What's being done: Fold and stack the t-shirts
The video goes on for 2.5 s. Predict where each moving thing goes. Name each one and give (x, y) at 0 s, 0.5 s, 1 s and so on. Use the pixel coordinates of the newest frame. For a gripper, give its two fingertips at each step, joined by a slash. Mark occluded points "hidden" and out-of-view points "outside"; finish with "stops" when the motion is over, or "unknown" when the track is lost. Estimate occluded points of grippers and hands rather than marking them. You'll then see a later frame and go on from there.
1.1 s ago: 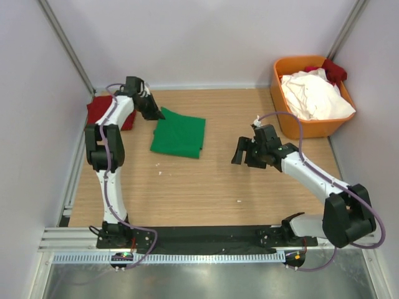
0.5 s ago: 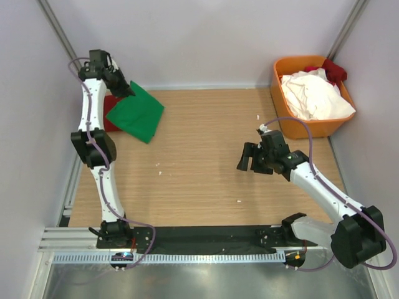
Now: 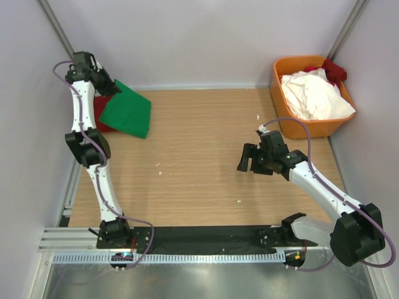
folded green t-shirt: (128, 111) (117, 96) (113, 109) stops
robot's left gripper: (120, 91)/(121, 91) (104, 77)/(104, 77) (81, 93)/(93, 79) (93, 118)/(105, 103) (136, 123)/(159, 120) (163, 151)/(184, 163)

